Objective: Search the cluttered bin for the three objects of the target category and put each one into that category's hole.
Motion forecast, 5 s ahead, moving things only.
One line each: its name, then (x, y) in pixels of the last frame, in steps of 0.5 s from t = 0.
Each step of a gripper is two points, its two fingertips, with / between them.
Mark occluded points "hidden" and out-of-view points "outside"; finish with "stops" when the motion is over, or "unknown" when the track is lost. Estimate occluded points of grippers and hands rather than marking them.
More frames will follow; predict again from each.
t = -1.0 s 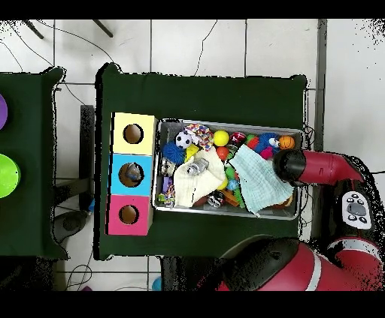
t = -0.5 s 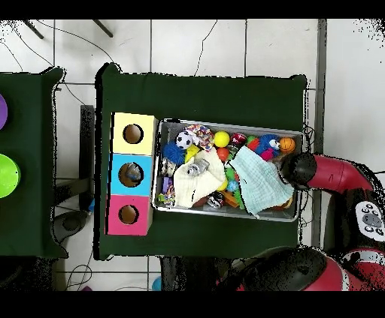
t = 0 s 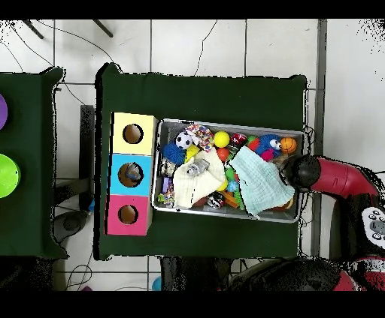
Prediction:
small soccer ball: (184, 140) (184, 140) (183, 141) (183, 142) (183, 142) (183, 142) (182, 141) (181, 141) (179, 140) (173, 137) (172, 136)

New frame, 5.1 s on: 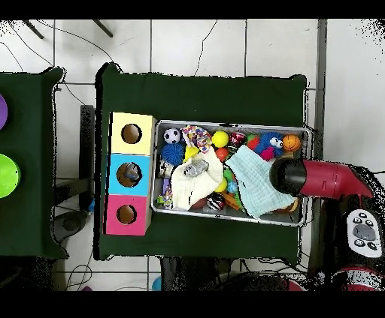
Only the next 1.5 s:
grey bin of toys: (230, 172) (231, 175) (232, 179) (232, 181)
small soccer ball: (172, 136) (174, 137) (178, 139) (179, 139)
gripper: (291, 179)/(301, 173) (290, 189)/(300, 183) (288, 195)/(299, 190) (288, 196)/(298, 191)

